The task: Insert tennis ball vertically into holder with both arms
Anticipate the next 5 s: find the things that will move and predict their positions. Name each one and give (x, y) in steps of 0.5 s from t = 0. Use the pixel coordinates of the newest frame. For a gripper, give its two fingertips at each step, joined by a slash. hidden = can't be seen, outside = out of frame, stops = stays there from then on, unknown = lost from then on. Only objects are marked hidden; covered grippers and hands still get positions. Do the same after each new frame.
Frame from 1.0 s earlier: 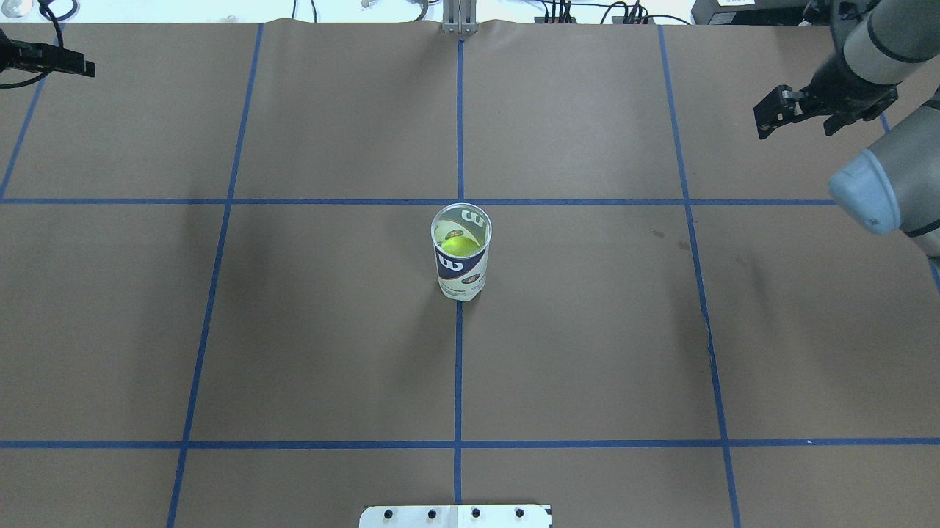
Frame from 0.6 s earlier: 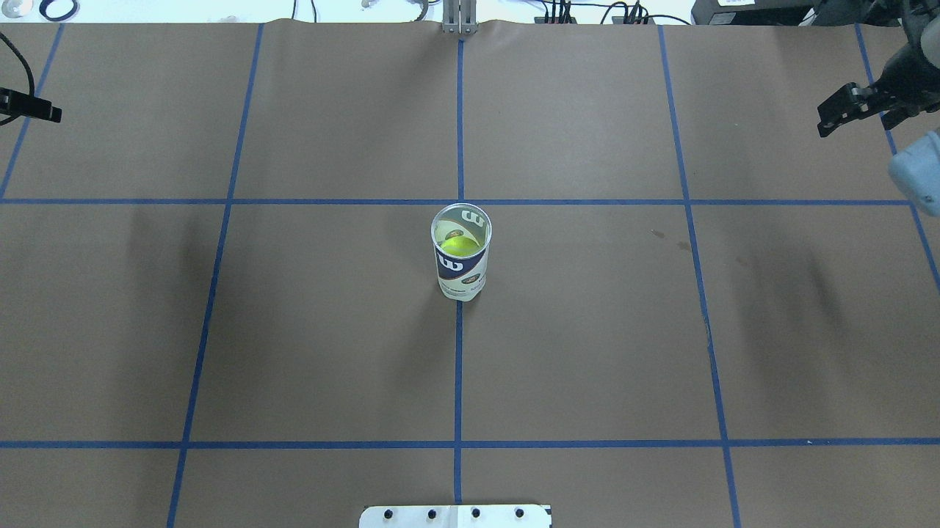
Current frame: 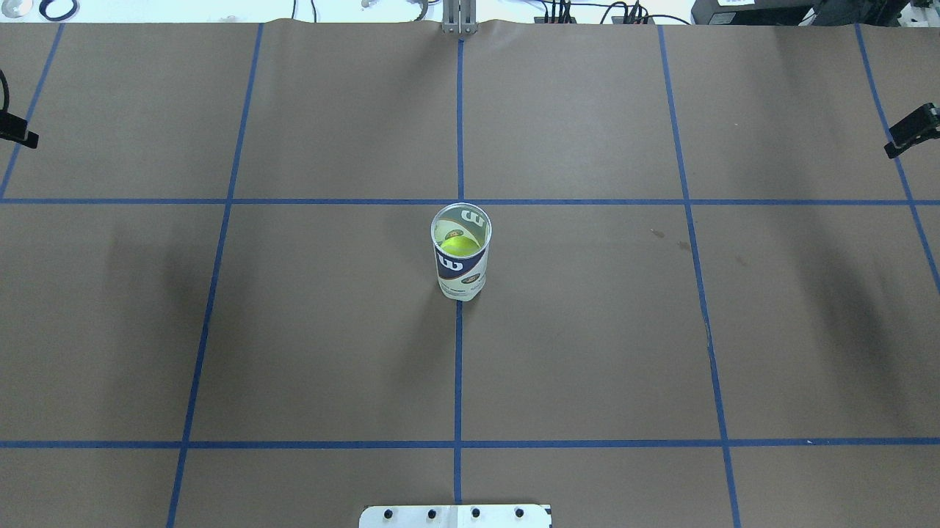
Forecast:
robot's left gripper: outside/(38, 142) outside outside outside outside outside outside outside outside stops
robot's right gripper: (887, 152)/outside (903, 164)/outside (920, 175)/outside (924, 177)/outside (924, 180)/outside (923, 184)/outside (925, 186)/outside (929, 191)/outside (938, 185)/outside outside outside

